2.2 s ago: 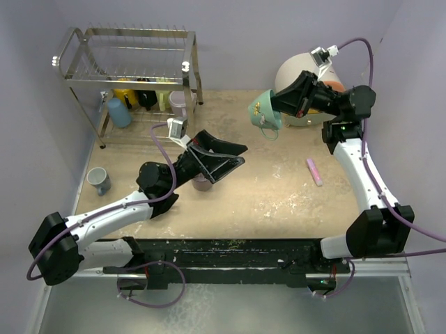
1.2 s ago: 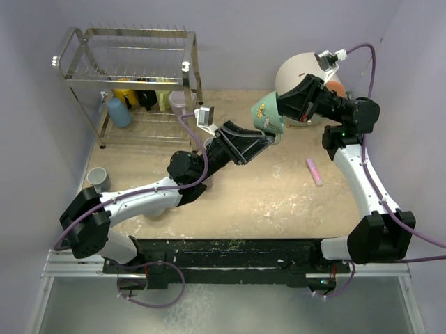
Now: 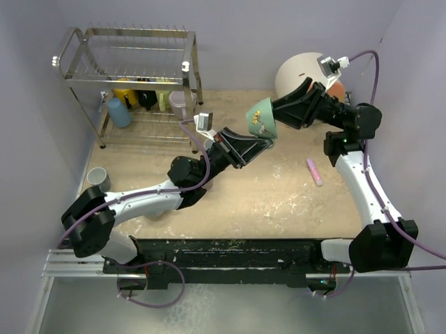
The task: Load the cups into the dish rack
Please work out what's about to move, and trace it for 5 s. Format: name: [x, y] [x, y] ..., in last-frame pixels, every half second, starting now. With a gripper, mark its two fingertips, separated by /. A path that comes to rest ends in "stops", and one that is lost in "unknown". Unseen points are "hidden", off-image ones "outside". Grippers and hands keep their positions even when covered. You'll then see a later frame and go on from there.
mint green mug with yellow motif: [262, 120] [244, 131] [214, 142] [185, 142] [160, 129] [149, 126] [145, 120] [142, 115] [141, 112] stops
robot's left gripper: [271, 138]/[271, 139] [252, 150]/[252, 150] [217, 159]/[218, 159] [185, 157]/[186, 157] [160, 142]/[161, 142] [151, 139]/[151, 139] [145, 128]/[145, 128] [146, 126]/[146, 126] [143, 121]/[143, 121] [139, 124]/[142, 124] [137, 121]/[139, 120]
robot's right gripper: [268, 111]/[266, 105] [271, 126]/[272, 114] [282, 135]/[286, 125] [282, 143]/[286, 133] stops

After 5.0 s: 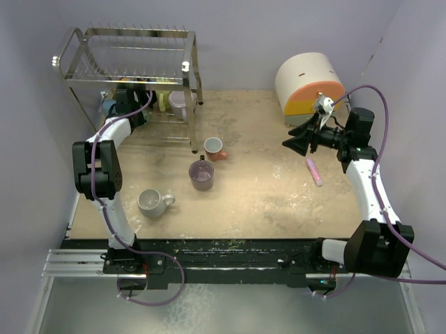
purple mug with black handle: [201, 175] [201, 175] [201, 175] [201, 175] [201, 175] [201, 175] [201, 175] [201, 175] [201, 175] [201, 175] [212, 178]
robot's left gripper: [137, 121]/[139, 120] [131, 119]/[136, 119] [129, 125]/[140, 123] [127, 130]/[141, 129] [125, 139]/[143, 136] [131, 144]/[153, 141] [152, 162]/[169, 159] [169, 172]/[182, 168] [177, 157]/[177, 157] [186, 161]/[186, 161] [198, 175]/[198, 175]
robot's right gripper: [283, 142]/[288, 132] [283, 142]/[289, 133] [283, 143]/[288, 134] [283, 143]/[288, 134] [283, 143]/[288, 134] [283, 143]/[288, 133] [282, 145]/[287, 134] [283, 155]/[285, 144] stops

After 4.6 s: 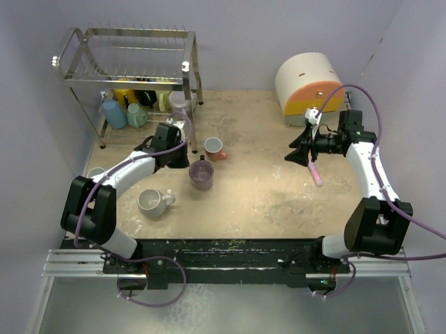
purple mug with black handle: [201, 175] [216, 179] [230, 184] [231, 184] [231, 184] [231, 184] [231, 184] [231, 184] [245, 171] [268, 147] [290, 123]
robot's left gripper: [189, 164]/[189, 164] [204, 177]/[204, 177] [216, 182]/[217, 182] [193, 184]/[209, 183] [184, 184]/[199, 176] [184, 187]/[199, 178] [188, 188]/[202, 178] [192, 190]/[204, 177] [197, 195]/[207, 179] [208, 184]/[215, 171] [232, 160]/[229, 162]
robot's right gripper: [285, 157]/[289, 146] [283, 158]/[287, 147] [275, 165]/[278, 152] [257, 166]/[261, 152] [232, 169]/[239, 158] [232, 172]/[241, 164] [235, 177]/[243, 170] [236, 179]/[242, 173] [239, 176]/[240, 175] [260, 145]/[261, 144] [298, 99]/[299, 96]

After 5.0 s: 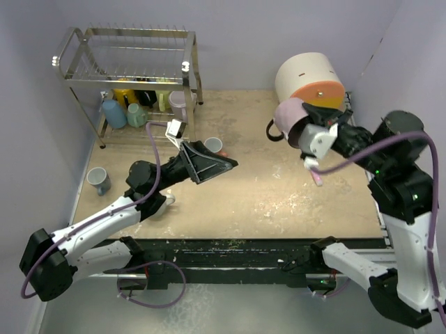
purple mug with black handle: [292, 122] [278, 133] [269, 142] [264, 148] [258, 153] [242, 159] [222, 157] [197, 153] [178, 147] [166, 139] [158, 130]
robot's left gripper: [237, 162]/[231, 165] [247, 172]/[239, 176] [258, 176]/[250, 180] [266, 173]/[262, 175] [264, 175]/[263, 176] [247, 181]/[246, 181] [229, 176]/[229, 177] [202, 167]/[204, 167] [182, 167]/[184, 168] [166, 156]/[169, 156] [159, 148]/[161, 148]
robot's right gripper: [299, 105]/[300, 103] [278, 123]/[278, 121] [271, 137]/[271, 135] [258, 149]/[258, 148] [260, 150]/[259, 148] [272, 159]/[271, 142] [264, 153]/[268, 118] [258, 167]/[267, 141] [261, 166]/[271, 142] [263, 168]/[273, 145] [264, 168]/[275, 144]

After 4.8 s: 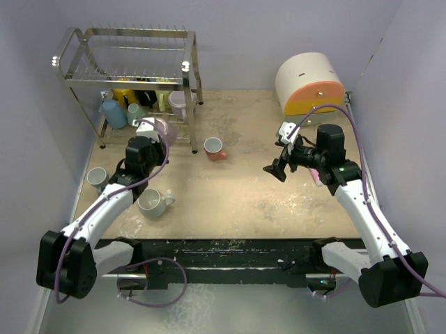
purple mug with black handle: [161, 133] [152, 124] [151, 116] [153, 113] stops
robot's left gripper: [163, 148]/[166, 148] [157, 141]/[159, 141] [155, 126]/[157, 125] [156, 128]/[158, 128] [155, 129]/[158, 129] [155, 127]/[159, 126] [151, 125]/[162, 121] [152, 130]/[164, 125] [149, 137]/[162, 134] [145, 151]/[162, 148] [149, 169]/[166, 170]
robot's right gripper: [264, 167]/[275, 144] [265, 167]/[276, 144] [266, 166]/[278, 143] [266, 166]/[278, 143] [267, 167]/[278, 143] [267, 167]/[279, 143] [267, 167]/[279, 143] [267, 167]/[279, 143] [268, 167]/[279, 143] [265, 172]/[274, 147] [256, 159]/[259, 132]

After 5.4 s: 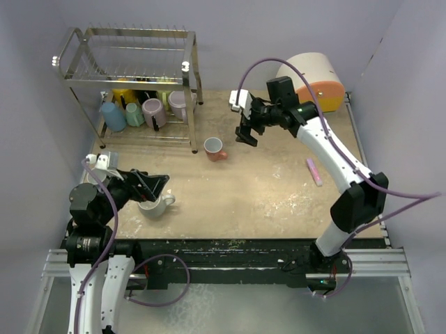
salmon pink mug: [215, 149] [215, 149] [215, 149] [215, 149] [224, 149] [235, 149] [251, 146] [255, 144] [256, 143] [256, 142] [260, 131]
robot's left gripper: [148, 171]/[167, 175] [146, 170]/[166, 176] [144, 169]/[165, 176] [144, 169]/[165, 176] [144, 169]/[165, 176] [158, 169]/[173, 177] [166, 164]/[174, 172] [166, 162]/[171, 171] [168, 160]/[171, 169] [235, 177]/[239, 188] [260, 155]/[265, 166]
robot's right gripper: [236, 140]/[241, 116] [223, 138]/[229, 122] [218, 140]/[225, 131] [215, 144]/[221, 136] [220, 145]/[221, 145] [236, 140]/[236, 139] [255, 137]/[256, 137] [261, 132]/[261, 132] [262, 131]/[262, 131] [262, 133]/[262, 133] [263, 120]/[263, 120]

